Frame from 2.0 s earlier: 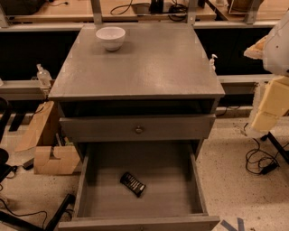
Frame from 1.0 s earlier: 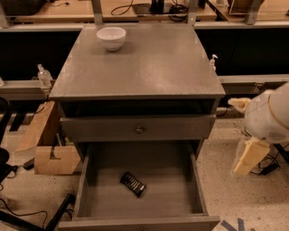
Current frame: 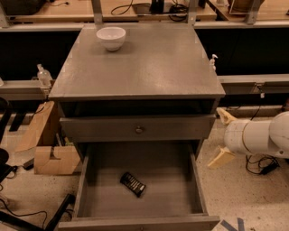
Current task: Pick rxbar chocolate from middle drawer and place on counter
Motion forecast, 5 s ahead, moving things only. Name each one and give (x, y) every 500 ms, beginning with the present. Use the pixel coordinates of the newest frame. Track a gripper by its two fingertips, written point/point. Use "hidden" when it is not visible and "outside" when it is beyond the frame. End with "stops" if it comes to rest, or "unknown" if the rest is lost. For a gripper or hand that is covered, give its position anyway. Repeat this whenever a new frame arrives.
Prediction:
black rxbar chocolate bar: (133, 185) (133, 185) (133, 185) (133, 185) (133, 185) (133, 185) (133, 185) (133, 185) (133, 185) (133, 184) (139, 174)
robot gripper with yellow fingers: (208, 166)/(217, 109) (200, 174)/(210, 117) (178, 195)/(193, 139) (159, 197)/(178, 146) (145, 198)/(168, 153) (141, 198)/(163, 156) (135, 199)/(157, 160) (131, 199)/(153, 164) (128, 198)/(149, 166) (129, 192)/(147, 168) (135, 180)/(143, 169)

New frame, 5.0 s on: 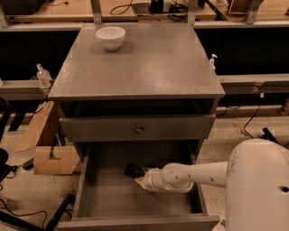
robot gripper with yellow fingers: (135, 180)/(143, 169) (134, 181)/(142, 170) (134, 181)/(142, 170) (134, 181)/(142, 170) (134, 181)/(142, 170) (134, 181)/(142, 170) (134, 181)/(142, 170) (134, 181)/(142, 170) (134, 181)/(142, 170) (133, 184)/(142, 170) (130, 191)/(144, 169)

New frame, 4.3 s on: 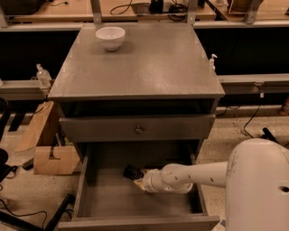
black rxbar chocolate bar: (137, 176) (136, 176) (136, 176) (136, 176) (136, 176) (132, 180) (125, 179) (117, 175) (113, 176) (112, 170) (112, 165)
robot gripper with yellow fingers: (134, 181)/(142, 170) (131, 189)/(144, 169) (128, 196)/(146, 168) (126, 200)/(147, 167) (127, 194)/(144, 168) (128, 189)/(137, 174) (124, 185)/(130, 173) (118, 181)/(123, 169) (113, 182)/(119, 169) (112, 173)/(115, 164) (111, 163)/(111, 159)

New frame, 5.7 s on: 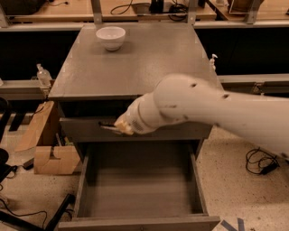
black rxbar chocolate bar: (115, 128) (129, 90) (140, 46) (157, 28) (160, 17) (166, 23) (185, 34) (187, 43) (189, 56) (193, 67) (193, 66)
robot gripper with yellow fingers: (115, 127)/(116, 122) (128, 86)/(130, 82) (140, 40)/(143, 35) (157, 21)/(159, 17) (160, 10)/(163, 6) (167, 17)/(169, 13) (185, 30)/(187, 25) (187, 39)/(189, 35) (188, 52)/(191, 48) (192, 63)/(194, 59) (192, 62)/(194, 59)

